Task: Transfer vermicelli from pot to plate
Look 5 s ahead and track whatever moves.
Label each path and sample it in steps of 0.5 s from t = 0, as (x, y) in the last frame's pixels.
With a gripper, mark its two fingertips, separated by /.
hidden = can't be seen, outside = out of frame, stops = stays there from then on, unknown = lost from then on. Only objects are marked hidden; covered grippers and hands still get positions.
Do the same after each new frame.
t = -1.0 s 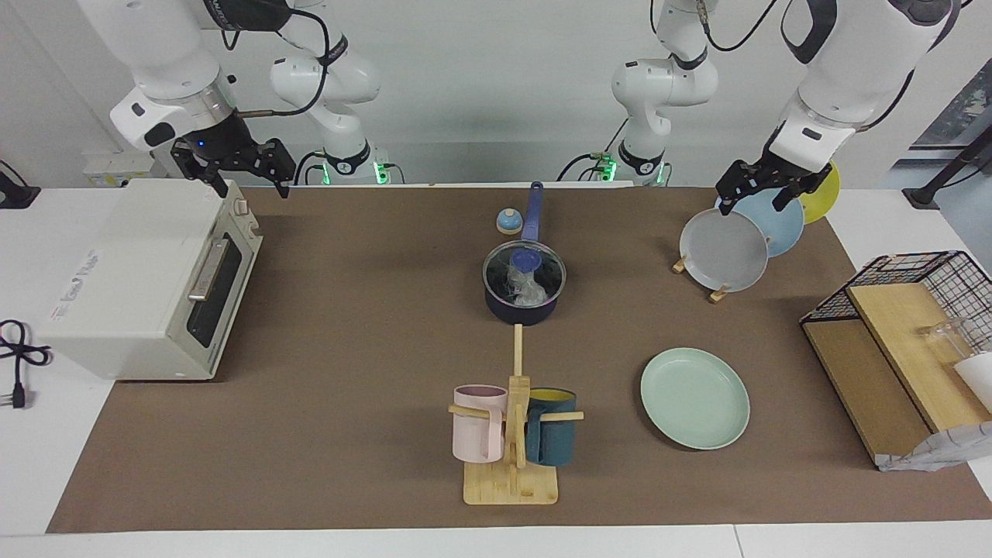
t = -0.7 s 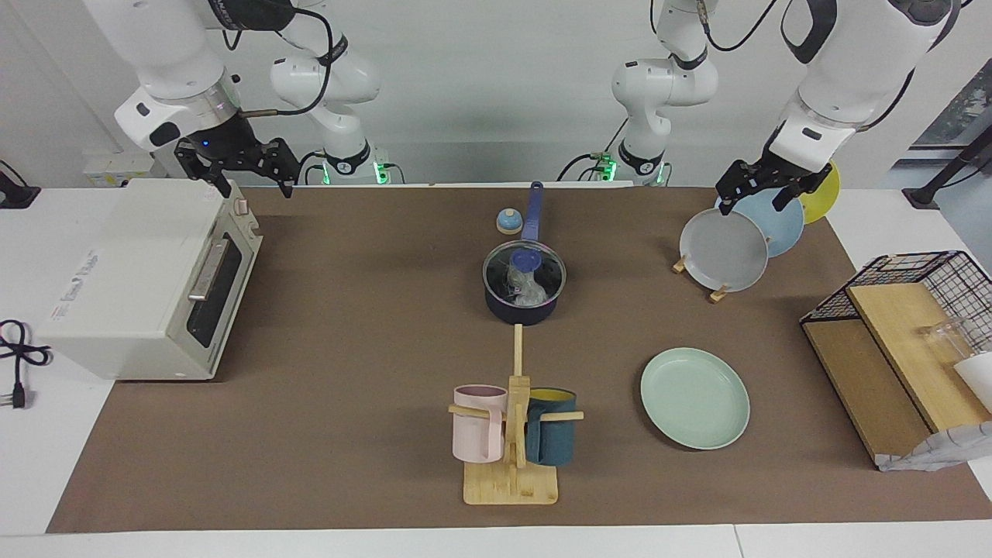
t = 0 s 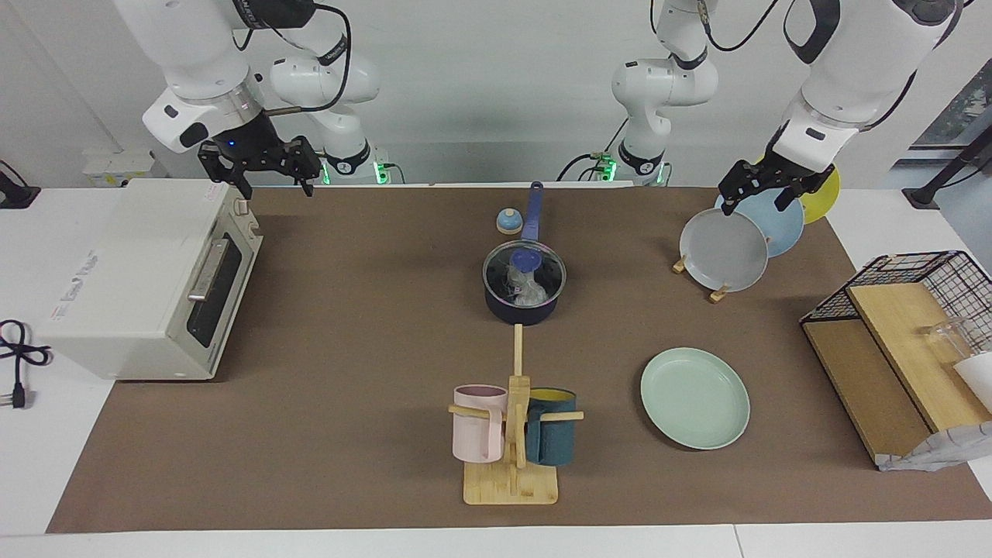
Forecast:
glass lid with blue knob: (524, 273) (524, 273) (524, 273) (524, 273) (524, 273) (513, 277) (456, 296) (365, 327) (352, 320) stops
robot's left gripper: (729, 212)/(779, 206) (730, 212)/(779, 206) (730, 212)/(780, 206) (733, 212)/(783, 206) (734, 212)/(783, 206) (734, 213)/(784, 207) (725, 215)/(775, 210) (587, 240)/(632, 233) (517, 271)/(557, 263) (505, 279)/(544, 271) (495, 285)/(532, 278)
robot's right gripper: (254, 196)/(310, 193) (386, 201)/(439, 199) (517, 230)/(564, 231) (510, 257)/(552, 258) (512, 259)/(545, 261) (512, 259)/(542, 260) (435, 285)/(469, 282) (343, 318)/(375, 313) (336, 310)/(366, 305) (323, 308)/(365, 301) (291, 262)/(344, 257)

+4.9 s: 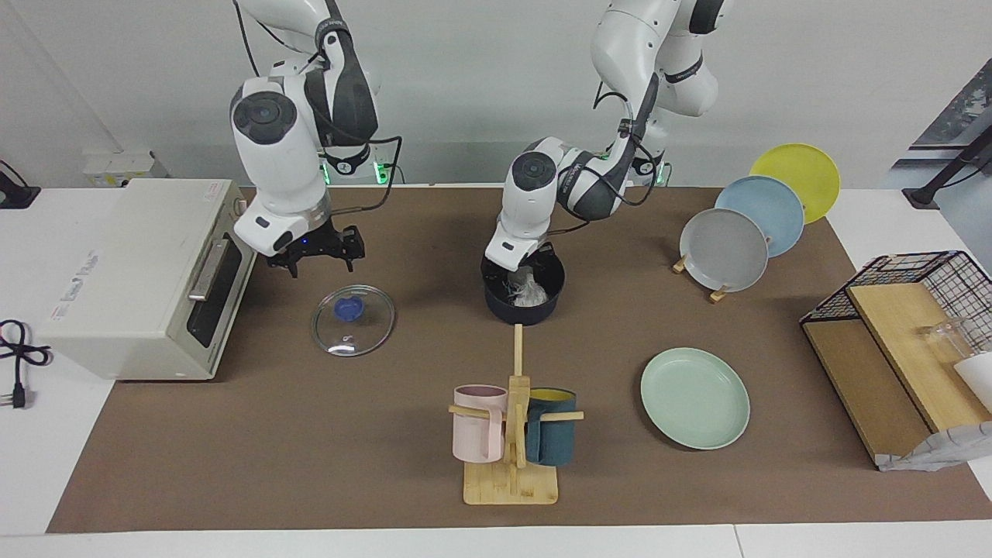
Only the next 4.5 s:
white vermicelli bundle: (525, 284) (527, 286) (552, 278) (666, 285) (702, 345) (700, 376) (698, 385) stops
robot's left gripper: (496, 285)/(533, 277) (510, 285)/(522, 282) (544, 258)/(550, 257) (666, 260)/(673, 259) (705, 329)/(711, 328) (694, 367)/(699, 366) (693, 371)/(705, 370) (716, 318)/(761, 312) (739, 217)/(787, 210) (727, 208)/(774, 201)
robot's right gripper: (299, 275)/(349, 270) (253, 224)/(311, 222) (257, 219)/(315, 216) (249, 219)/(307, 217) stops

